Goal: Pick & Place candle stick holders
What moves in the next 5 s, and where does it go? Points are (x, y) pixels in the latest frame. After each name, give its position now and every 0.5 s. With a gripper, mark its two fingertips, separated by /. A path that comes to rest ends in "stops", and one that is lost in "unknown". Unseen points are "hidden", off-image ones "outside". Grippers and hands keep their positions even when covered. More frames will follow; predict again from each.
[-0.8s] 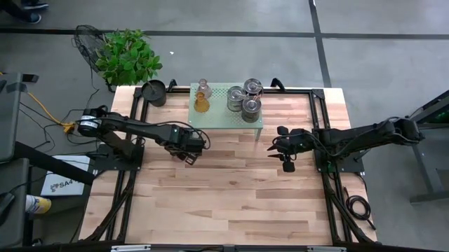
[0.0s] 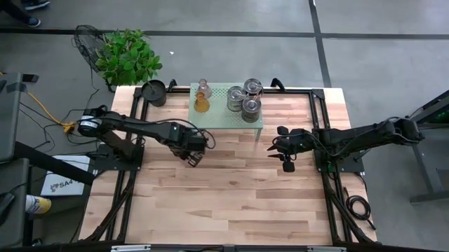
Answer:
pink glass candlestick holder: hidden hidden (217, 137) hidden hidden hidden hidden hidden hidden hidden (213, 113)
robot's left gripper: (184, 152)/(184, 153) (200, 149)/(201, 150) (210, 130)/(210, 131) (216, 118)/(216, 119) (214, 113)/(214, 114) (214, 113)/(215, 114) (214, 111)/(214, 112) (213, 108)/(213, 109) (212, 110)/(212, 110) stops

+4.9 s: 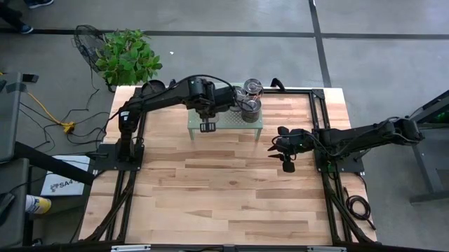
robot's left gripper: (209, 110)/(209, 111) (209, 108)/(209, 111) (211, 106)/(212, 109) (212, 103)/(212, 107) (211, 101)/(212, 108) (206, 94)/(208, 104) (198, 115)/(200, 125) (181, 134)/(182, 142) (177, 137)/(177, 145) stops
robot's right gripper: (268, 156)/(267, 151) (268, 156)/(267, 151) (268, 156)/(267, 151) (268, 156)/(267, 151) (268, 156)/(268, 151) (268, 156)/(268, 151) (266, 152)/(266, 146) (271, 148)/(271, 144) (273, 139)/(273, 134) (274, 144)/(274, 139) (282, 143)/(281, 137)

